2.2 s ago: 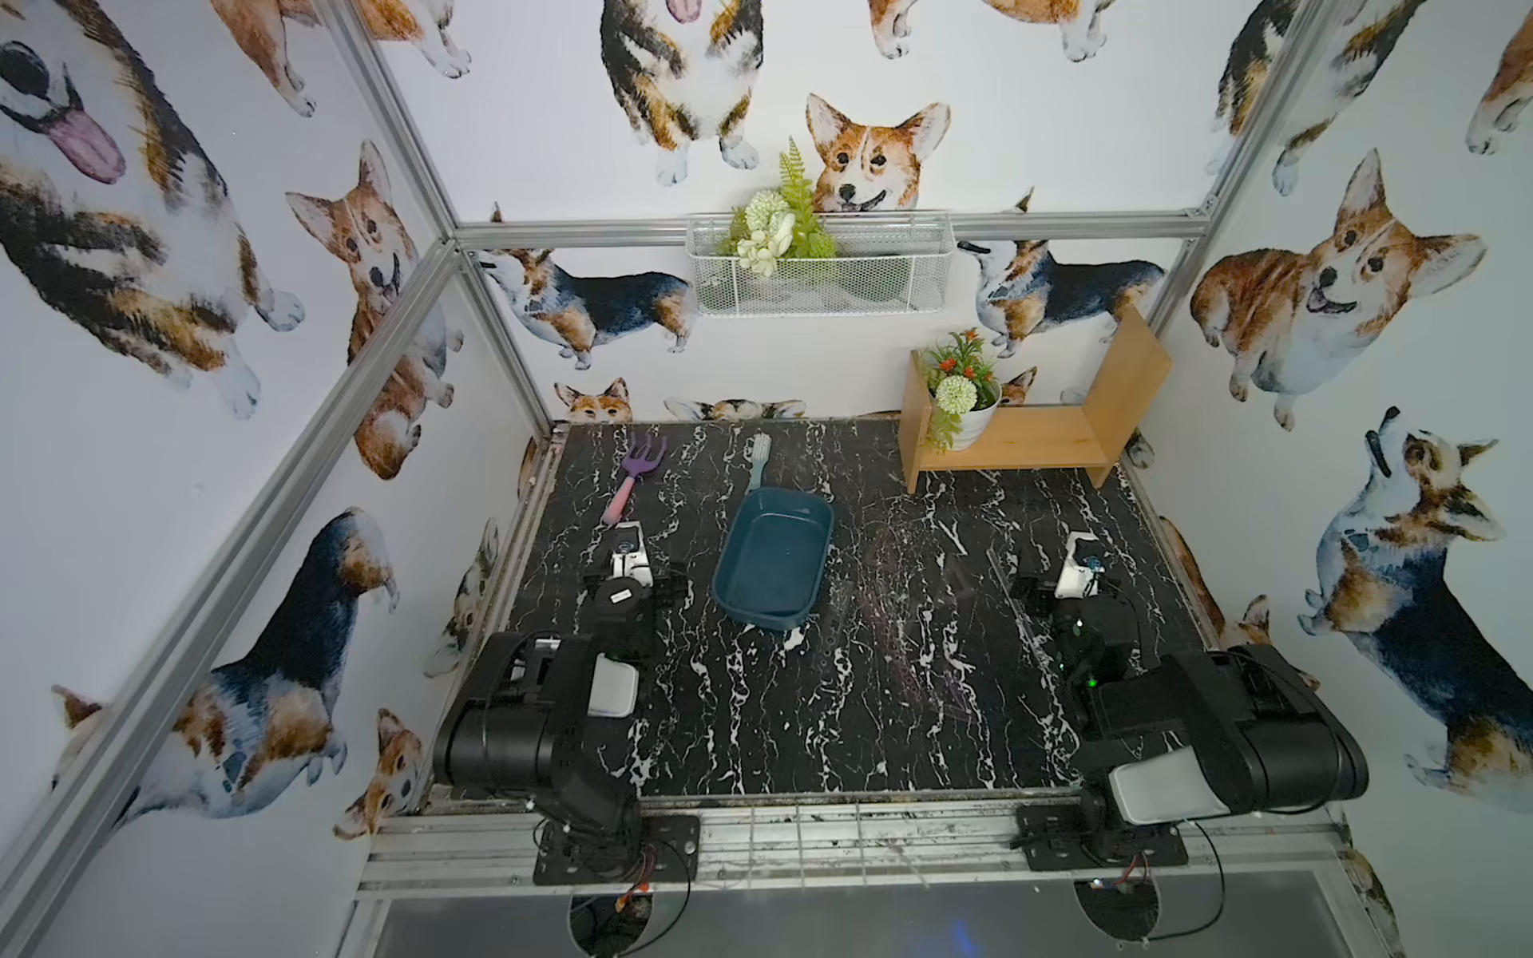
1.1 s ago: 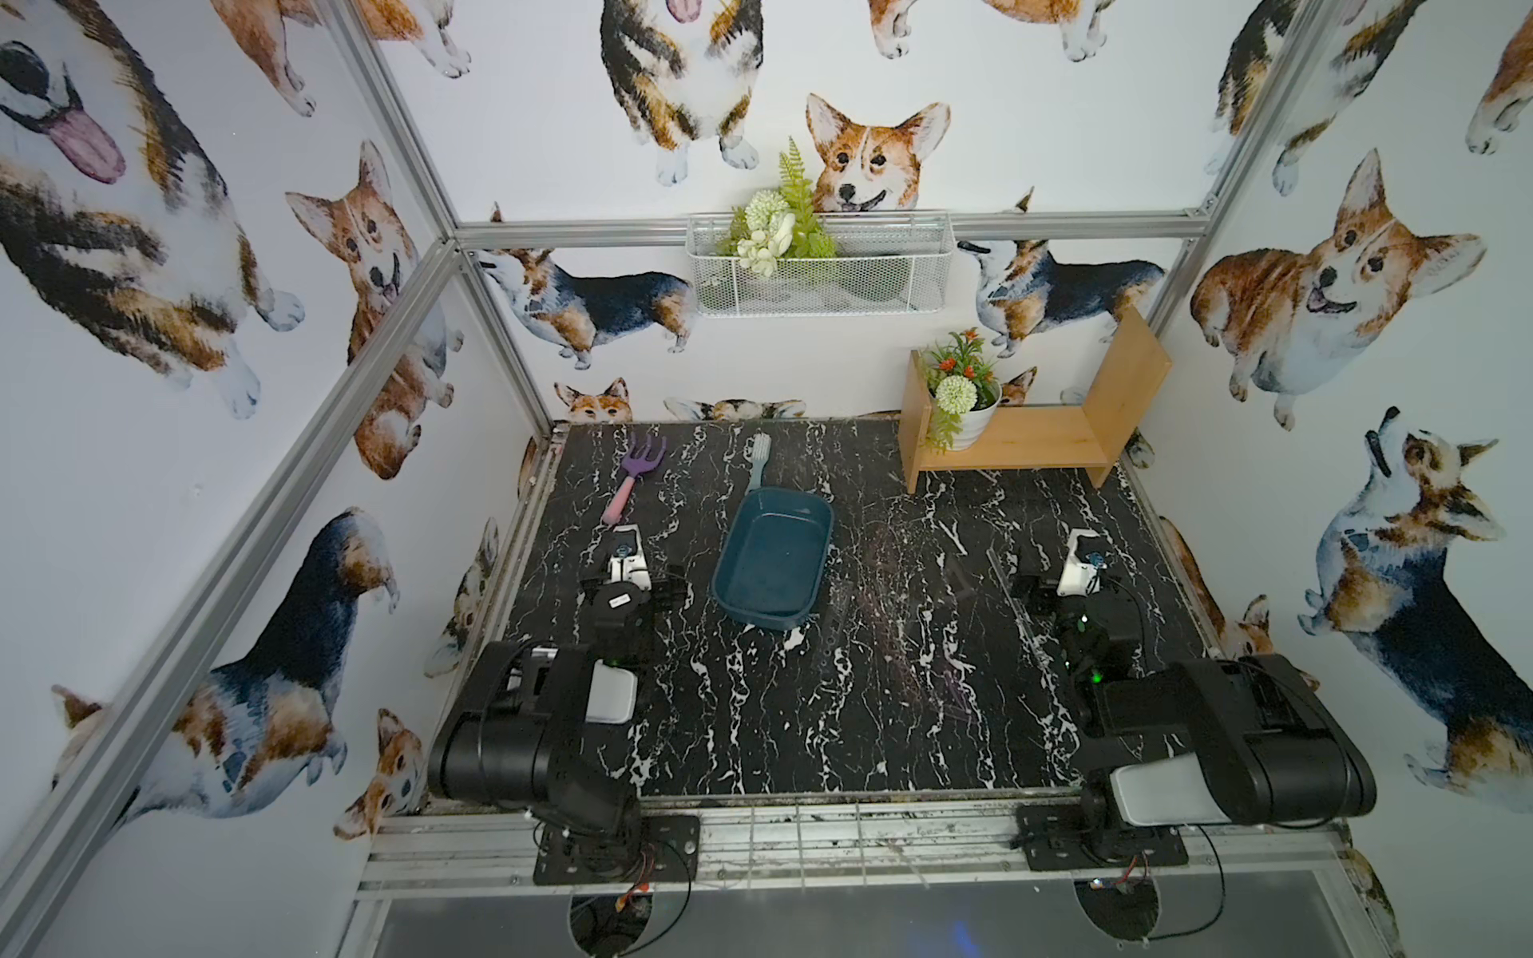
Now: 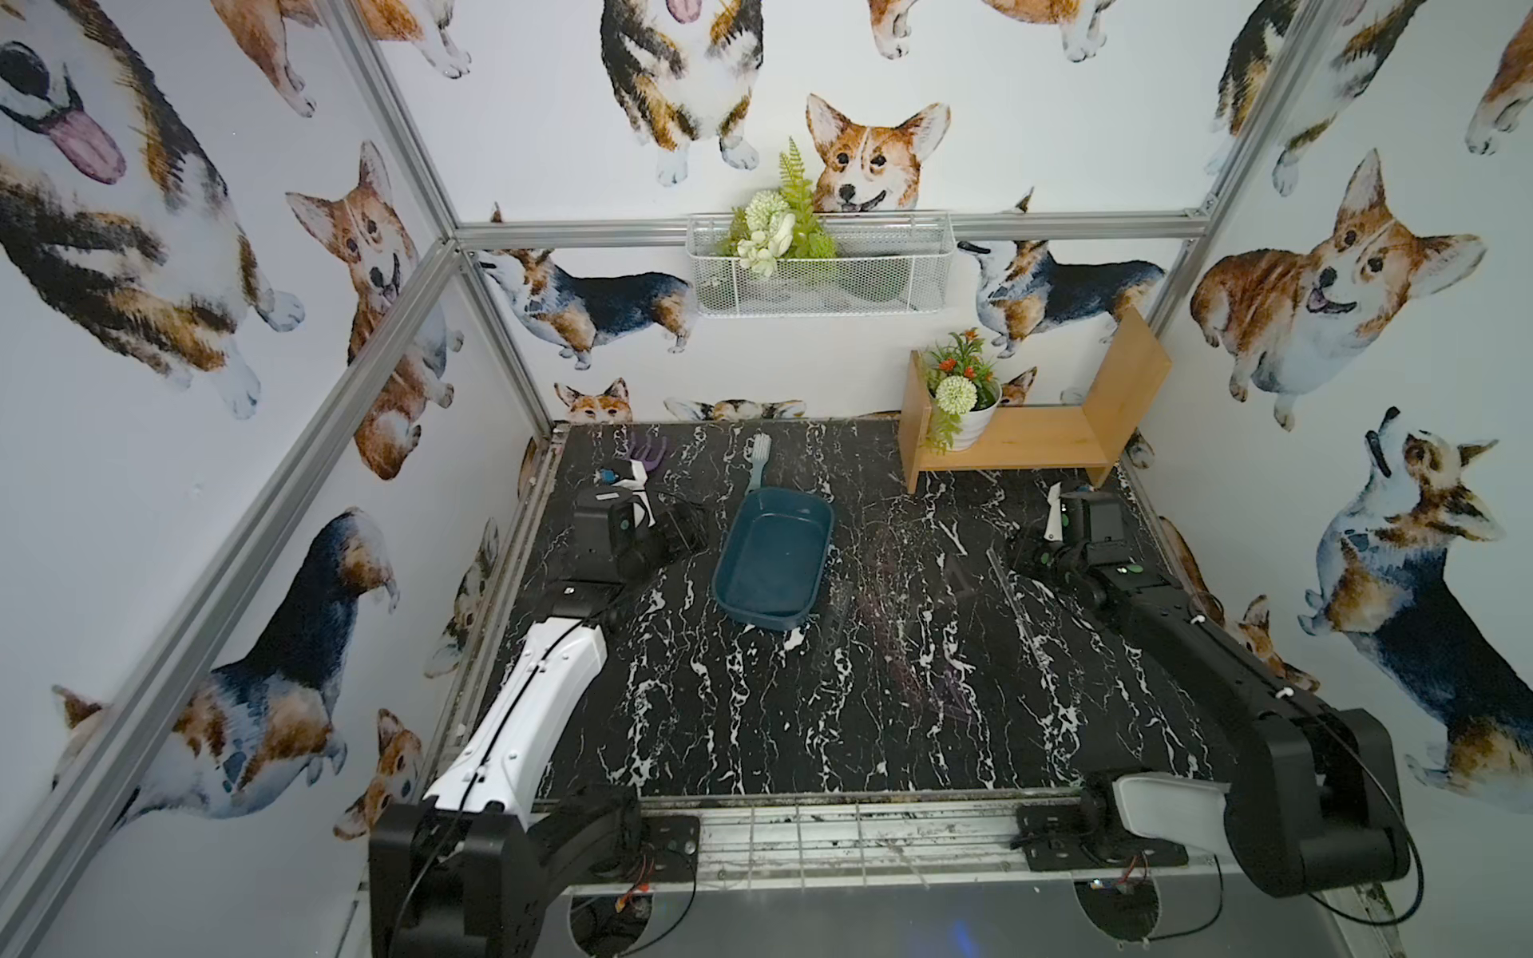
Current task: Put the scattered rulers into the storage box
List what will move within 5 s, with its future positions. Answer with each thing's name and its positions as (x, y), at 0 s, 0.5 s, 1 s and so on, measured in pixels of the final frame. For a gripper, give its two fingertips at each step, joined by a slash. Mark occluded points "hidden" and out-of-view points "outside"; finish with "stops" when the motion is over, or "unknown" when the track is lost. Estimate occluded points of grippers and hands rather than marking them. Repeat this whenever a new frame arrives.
clear straight ruler: (1008, 632) (1008, 632) (1008, 632) (1008, 632) (1007, 629) (989, 616) (952, 594) (915, 572) (873, 567) (850, 564) (836, 563)
left gripper: (666, 539)/(692, 508) (768, 564)/(772, 530) (827, 590)/(828, 552) (844, 591)/(847, 556) (847, 589)/(849, 555) (846, 588)/(848, 553) (841, 584)/(843, 551) (837, 580)/(837, 549) (829, 572)/(827, 542) (833, 564)/(828, 538) (836, 551)/(832, 536)
right gripper: (1013, 565)/(1025, 536) (1005, 602)/(1013, 575) (1003, 616)/(1020, 599) (1003, 618)/(1017, 609) (1004, 615)/(1010, 610) (987, 604)/(991, 599) (951, 586)/(953, 581) (915, 569)/(915, 564) (873, 567)/(873, 562) (851, 564)/(851, 559) (843, 568)/(843, 554)

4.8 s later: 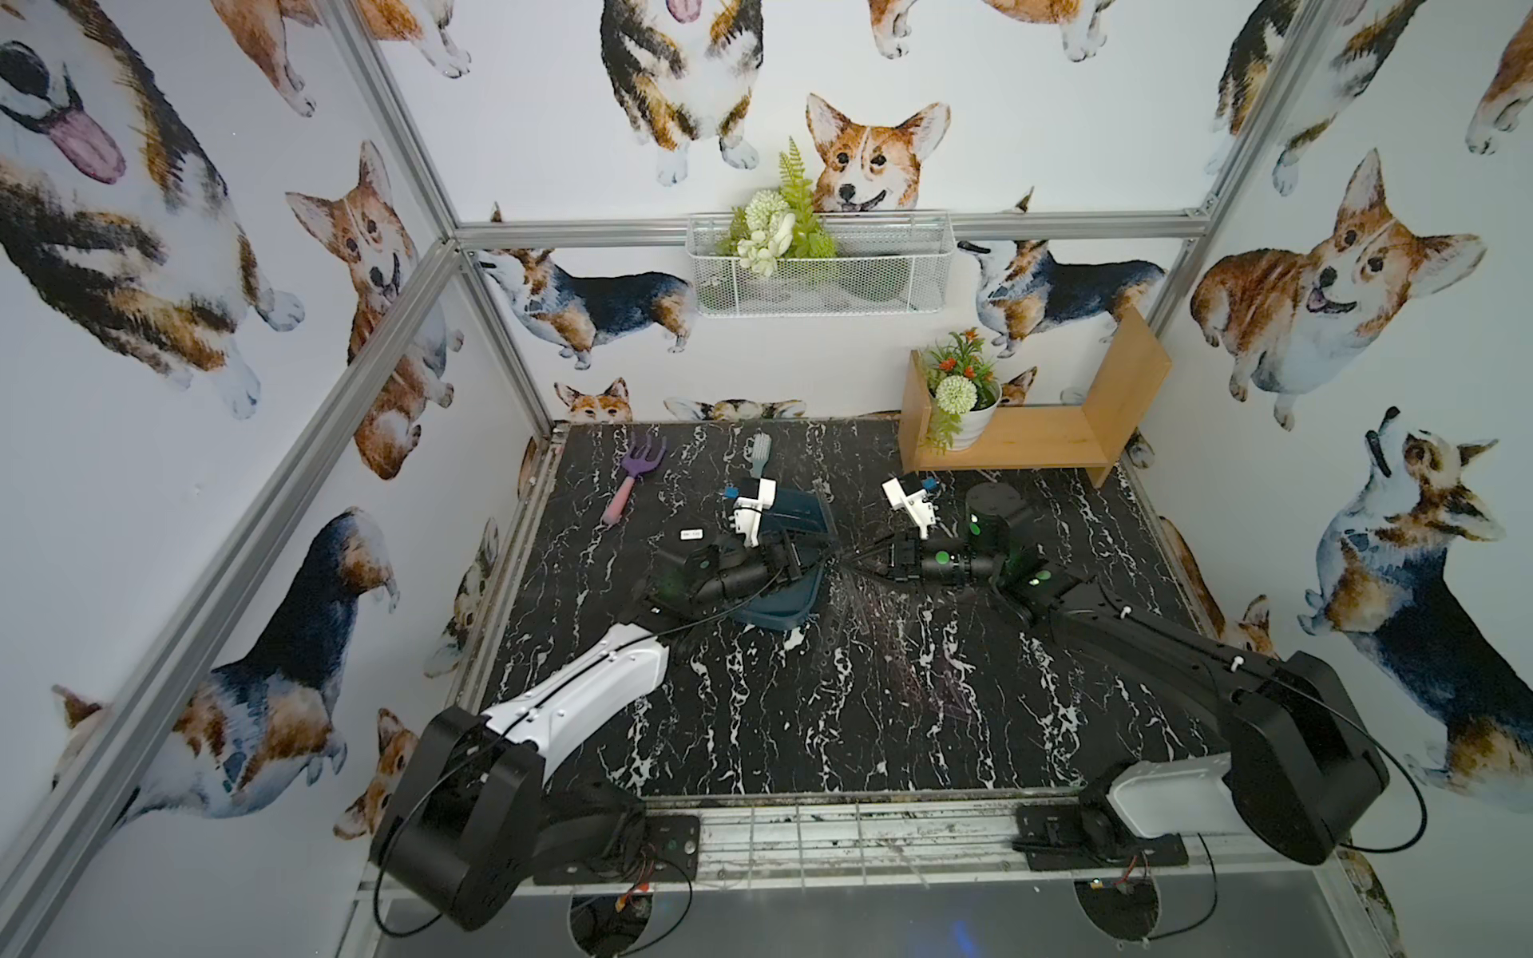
clear straight ruler: (838, 563) (831, 563) (829, 563) (810, 545) (794, 531) (784, 532) (779, 538) (776, 548) (766, 559) stops
left gripper: (838, 558)/(833, 536) (831, 541)/(829, 536) (829, 539)/(826, 534) (809, 525)/(806, 520) (794, 514)/(792, 509) (784, 516)/(783, 511) (782, 523)/(781, 518) (781, 536)/(781, 531) (769, 550)/(769, 546) (765, 551)/(770, 537) (764, 534)/(769, 513)
right gripper: (841, 563)/(841, 558) (846, 575)/(846, 548) (846, 575)/(846, 546) (856, 568)/(858, 541) (862, 563)/(866, 536) (873, 559)/(878, 533) (880, 568)/(887, 542) (887, 576)/(894, 549) (891, 577)/(898, 551) stops

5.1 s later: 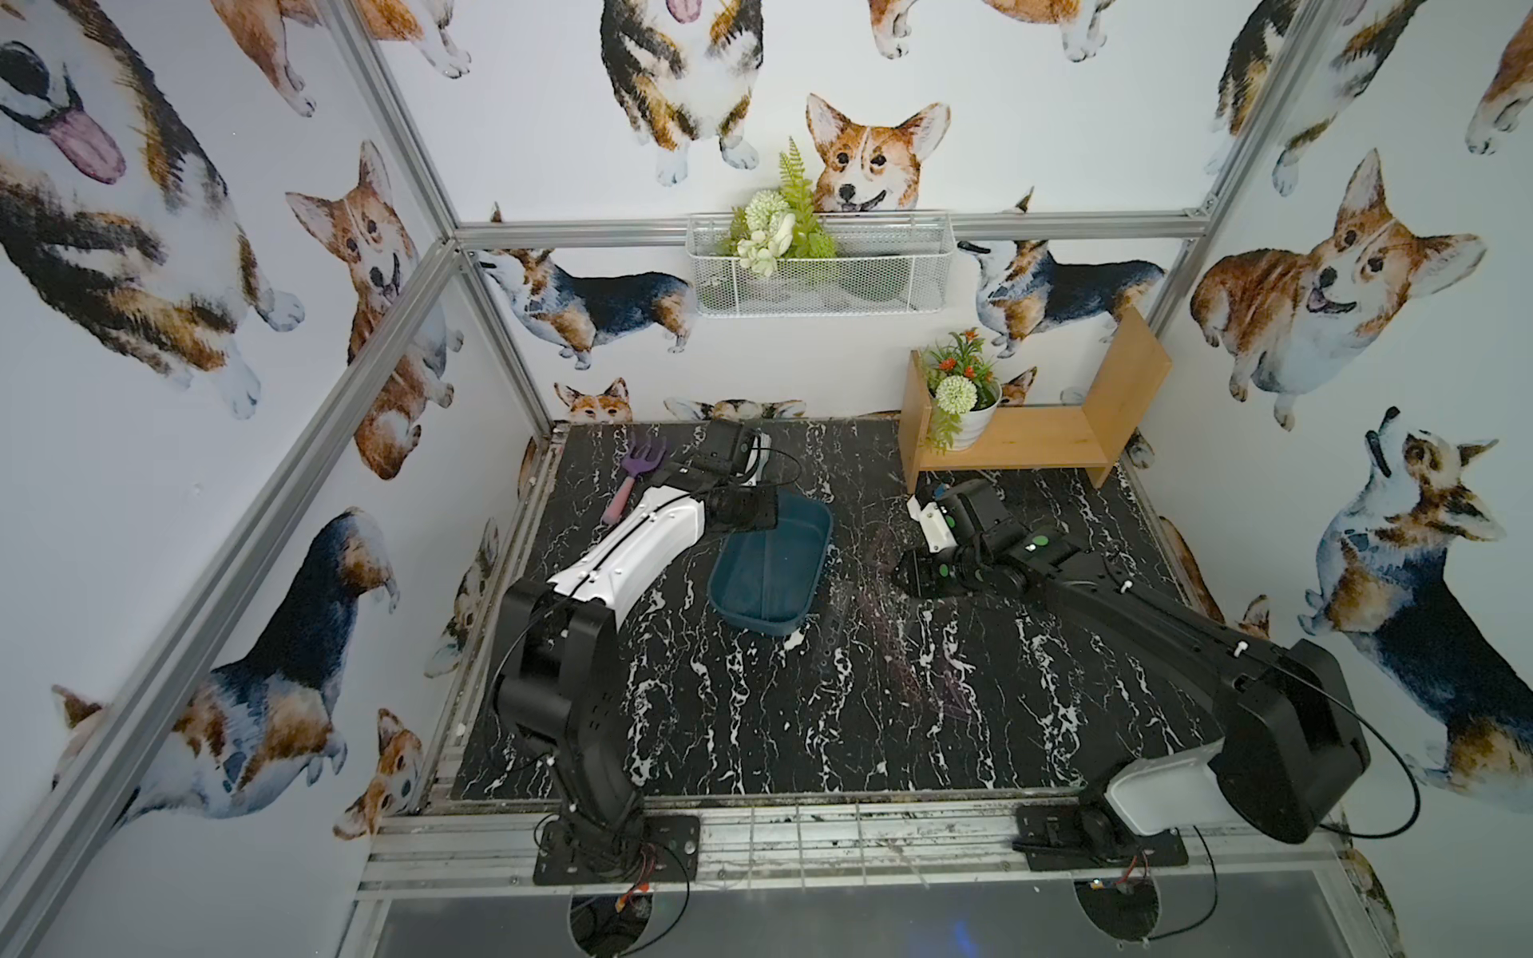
pink translucent ruler: (898, 647) (898, 647) (898, 647) (898, 647) (898, 647) (898, 647) (898, 647) (898, 647) (897, 646) (900, 636) (895, 607)
left gripper: (764, 529)/(769, 508) (778, 558)/(781, 529) (784, 614)/(786, 582) (793, 639)/(795, 606) (797, 642)/(800, 608) (800, 644)/(802, 611) (800, 644)/(802, 611) (798, 644)/(800, 611) (798, 644)/(800, 610) (800, 638)/(802, 604) (814, 617)/(814, 583)
right gripper: (893, 589)/(901, 563) (898, 611)/(905, 584) (891, 647)/(897, 619) (891, 675)/(898, 647) (889, 687)/(898, 660) (889, 690)/(898, 668) (889, 690)/(898, 671) (892, 687)/(898, 679) (895, 686)/(899, 681) (900, 674)/(902, 669) (895, 644)/(896, 639)

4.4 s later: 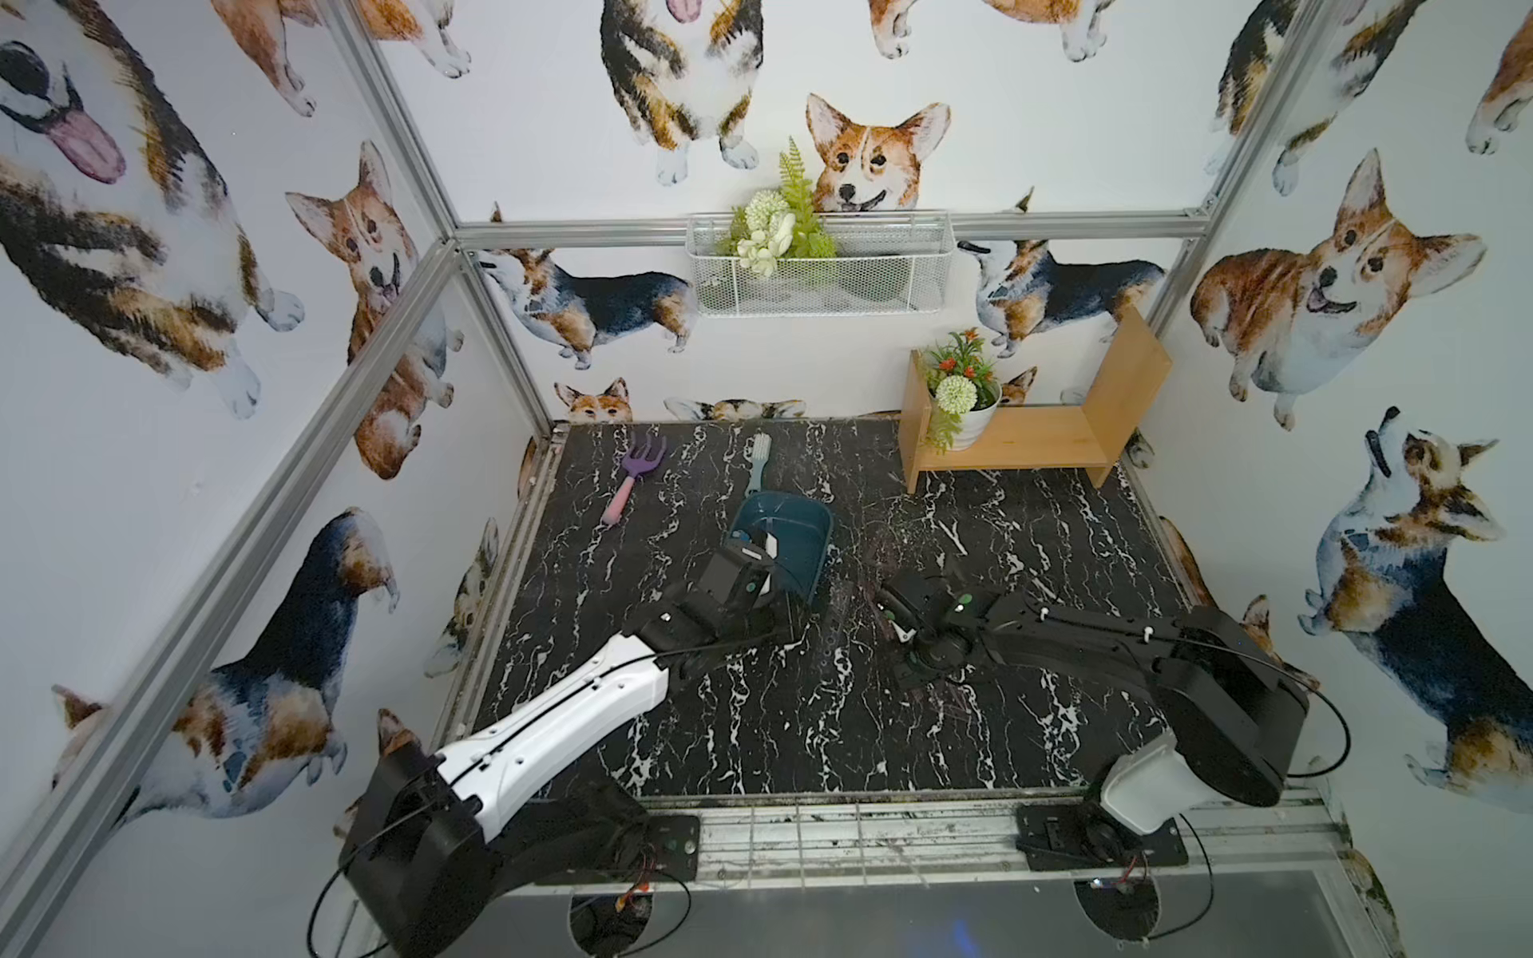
pink translucent ruler: (901, 642) (896, 613) (891, 584) (879, 568) (872, 568) (867, 567) (854, 560) (833, 547) (812, 534) (796, 543) (791, 553)
left gripper: (798, 642)/(800, 608) (812, 621)/(812, 587) (826, 600)/(824, 566) (831, 580)/(827, 548) (848, 565)/(842, 538) (860, 552)/(855, 536) (849, 540)/(847, 536) (829, 532)/(828, 527) (809, 524)/(809, 519) (795, 534)/(795, 529) (791, 546)/(792, 541)
right gripper: (901, 680)/(903, 675) (896, 650)/(897, 645) (891, 620)/(891, 616) (879, 601)/(879, 596) (871, 595)/(871, 591) (868, 598)/(869, 586) (868, 601)/(871, 578) (878, 593)/(881, 569) stops

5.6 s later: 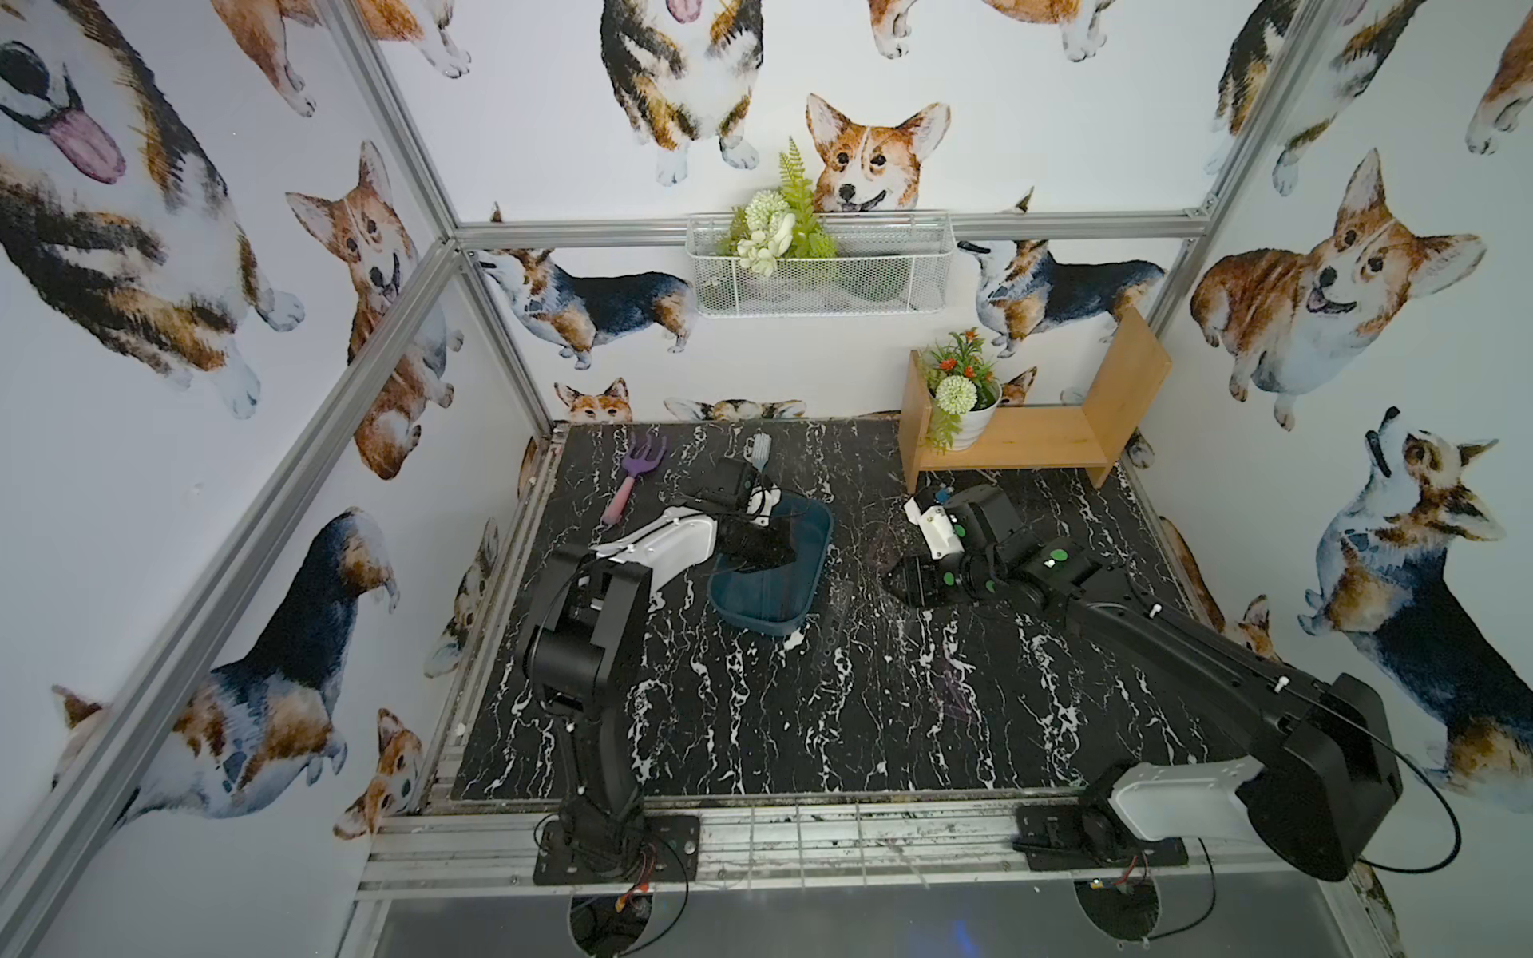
left gripper: (788, 560)/(790, 556) (783, 560)/(795, 544) (772, 541)/(780, 515) (810, 599)/(812, 565) (846, 642)/(848, 606) (859, 663)/(861, 626) (872, 681)/(874, 644) (878, 695)/(880, 658) (879, 704)/(881, 668) (890, 707)/(893, 673) (909, 707)/(911, 677)
right gripper: (884, 592)/(891, 565) (886, 594)/(893, 568) (900, 601)/(907, 574) (920, 625)/(925, 596) (937, 675)/(941, 644) (935, 690)/(941, 659) (937, 696)/(944, 667) (938, 697)/(945, 675) (942, 697)/(948, 684) stops

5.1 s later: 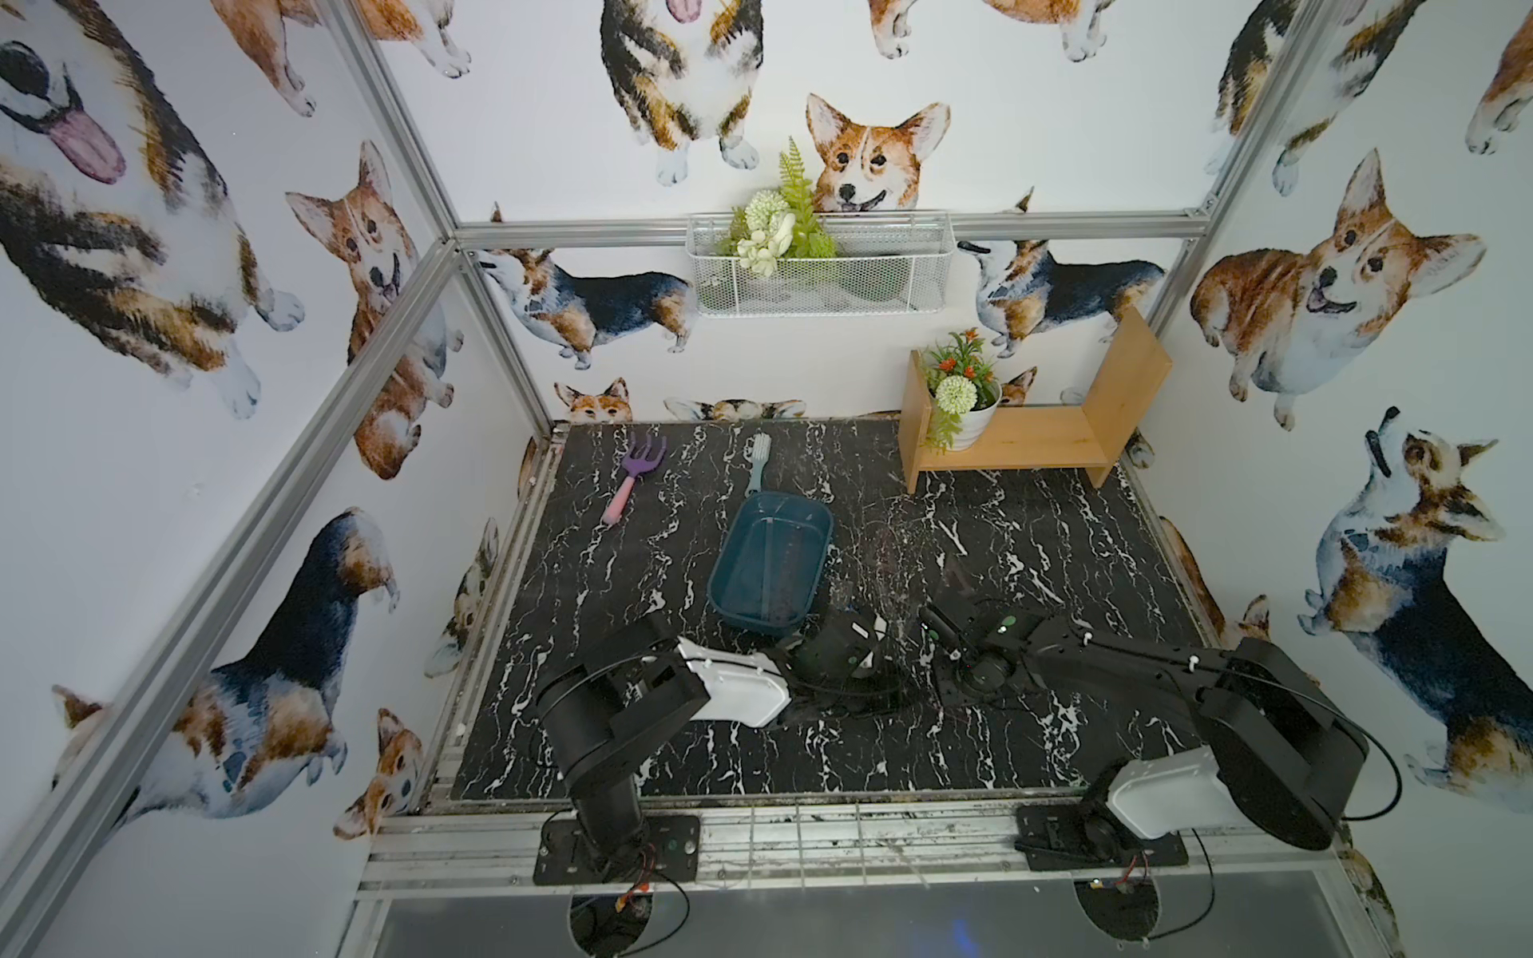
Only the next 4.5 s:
left gripper: (913, 707)/(915, 678) (934, 702)/(929, 678) (930, 702)/(927, 676) (903, 697)/(903, 666) (874, 694)/(876, 658) (872, 706)/(875, 670) (876, 714)/(879, 679) (889, 715)/(891, 683) (913, 711)/(913, 683) (931, 701)/(927, 683)

